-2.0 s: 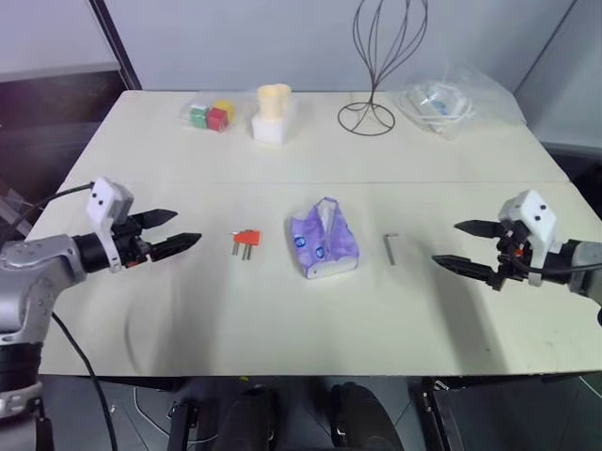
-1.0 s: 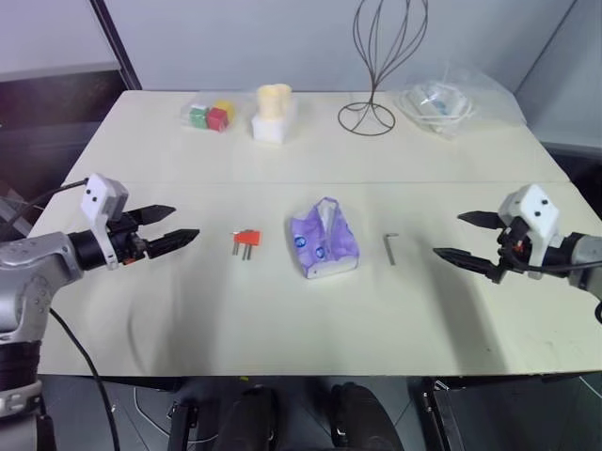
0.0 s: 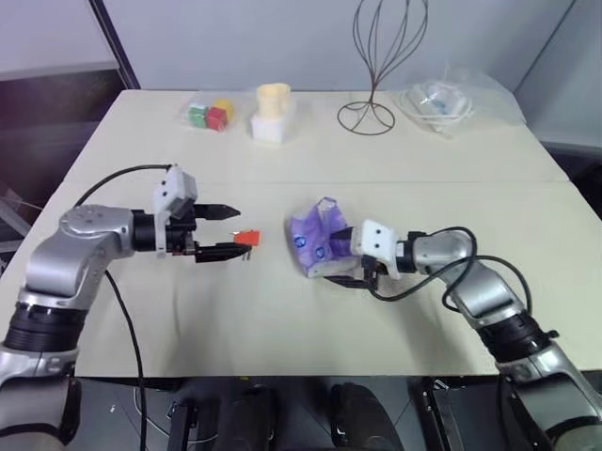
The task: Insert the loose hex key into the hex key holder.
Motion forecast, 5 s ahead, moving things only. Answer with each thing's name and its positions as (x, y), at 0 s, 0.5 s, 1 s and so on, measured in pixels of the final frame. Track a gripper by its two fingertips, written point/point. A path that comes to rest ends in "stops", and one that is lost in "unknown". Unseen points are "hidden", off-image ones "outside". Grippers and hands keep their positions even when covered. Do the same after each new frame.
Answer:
purple tissue pack: (324, 241) (386, 207) (465, 164) (492, 201) (504, 217) stops
orange hex key holder: (245, 241) (245, 241) (245, 241) (245, 241) (245, 241) (245, 241) (242, 241) (235, 243) (231, 243) (238, 237) (275, 170)
left gripper: (241, 213)/(252, 247) (239, 210)/(253, 244) (238, 208)/(253, 241) (242, 207)/(259, 239) (227, 198)/(246, 226) (181, 197)/(201, 227) (172, 208)/(190, 241) (175, 223)/(195, 255) (176, 231)/(198, 264) (175, 223)/(198, 255) (211, 164)/(231, 185)
right gripper: (330, 236)/(324, 277) (393, 204)/(384, 234) (470, 166)/(456, 184) (494, 191)/(476, 216) (503, 181)/(482, 204) (387, 165)/(361, 204) (279, 215)/(267, 251) (254, 223)/(243, 258) (243, 231)/(232, 259) (251, 228)/(244, 242) (285, 156)/(288, 179)

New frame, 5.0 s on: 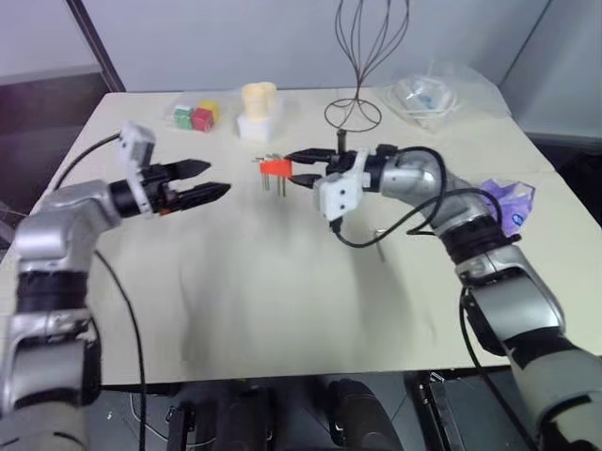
orange hex key holder: (275, 170) (272, 163) (271, 168) (270, 173) (252, 186) (258, 193) (268, 195) (267, 195) (266, 195) (270, 189) (286, 171)
silver hex key: (381, 244) (381, 244) (381, 244) (381, 244) (381, 244) (388, 246) (388, 246) (385, 247) (373, 247) (346, 179) (324, 99)
left gripper: (211, 164)/(231, 185) (266, 156)/(281, 177) (273, 159)/(284, 174) (278, 165)/(286, 173) (263, 179)/(270, 185) (269, 187)/(276, 195) (278, 190)/(286, 196) (278, 190)/(285, 196) (277, 190)/(283, 196) (282, 183)/(287, 189) (299, 165)/(304, 170)
right gripper: (285, 156)/(288, 179) (281, 149)/(286, 171) (280, 150)/(285, 180) (277, 150)/(283, 190) (322, 159)/(318, 205) (397, 237)/(373, 253) (384, 241)/(373, 246) (378, 239)/(370, 241) (367, 241)/(362, 244) (344, 171)/(340, 173) (325, 90)/(319, 92)

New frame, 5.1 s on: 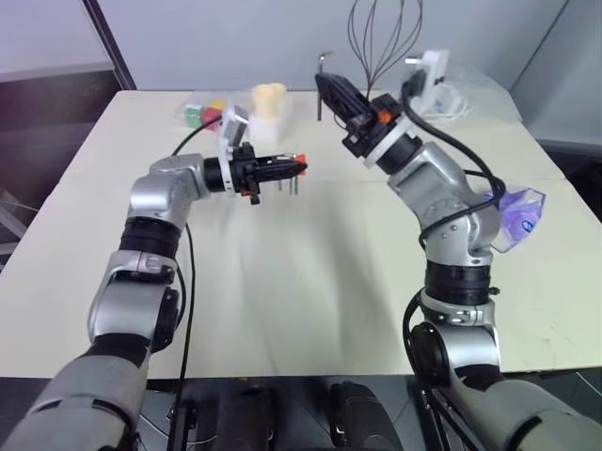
orange hex key holder: (290, 167) (297, 156) (297, 156) (296, 160) (298, 161) (299, 157) (301, 156) (302, 156) (306, 159) (305, 156) (305, 154)
silver hex key: (320, 84) (304, 99) (308, 109) stops
left gripper: (302, 162)/(308, 166) (309, 149)/(314, 154) (309, 150)/(315, 154) (308, 154)/(314, 159) (310, 155)/(316, 160) (312, 152)/(317, 156) (312, 151)/(318, 155) (314, 150)/(319, 155) (318, 153)/(323, 158) (317, 150)/(323, 154) (318, 147)/(324, 151)
right gripper: (321, 74)/(315, 76) (304, 90)/(298, 93) (308, 99)/(302, 102) (311, 104)/(305, 106) (309, 102)/(303, 105) stops

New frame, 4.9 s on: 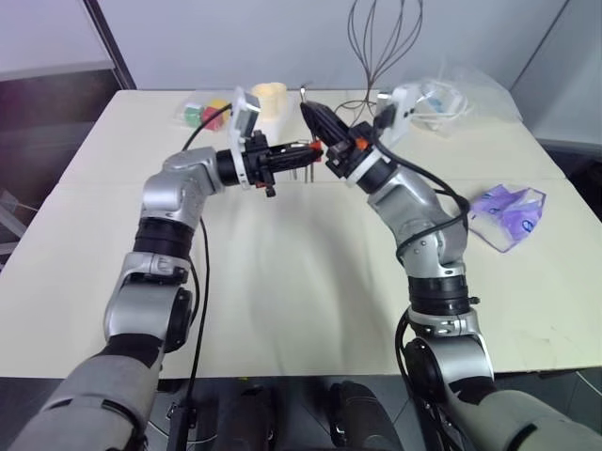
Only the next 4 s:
orange hex key holder: (305, 154) (305, 151) (299, 148) (298, 149) (295, 149) (292, 148) (275, 178) (261, 224) (262, 235)
silver hex key: (308, 112) (309, 108) (309, 105) (308, 109) (306, 126) (304, 143) (285, 176) (270, 225) (269, 236)
left gripper: (318, 148)/(324, 152) (318, 144)/(324, 148) (311, 139)/(317, 144) (310, 141)/(316, 146) (307, 141)/(313, 145) (304, 140)/(310, 145) (285, 170)/(290, 174) (268, 216)/(274, 220) (266, 226)/(273, 230)
right gripper: (306, 101)/(300, 103) (307, 98)/(301, 101) (310, 96)/(305, 98) (308, 100)/(302, 102) (316, 103)/(297, 111) (325, 106)/(292, 119) (338, 138)/(312, 168) (322, 204)/(310, 254) (317, 217)/(309, 268)

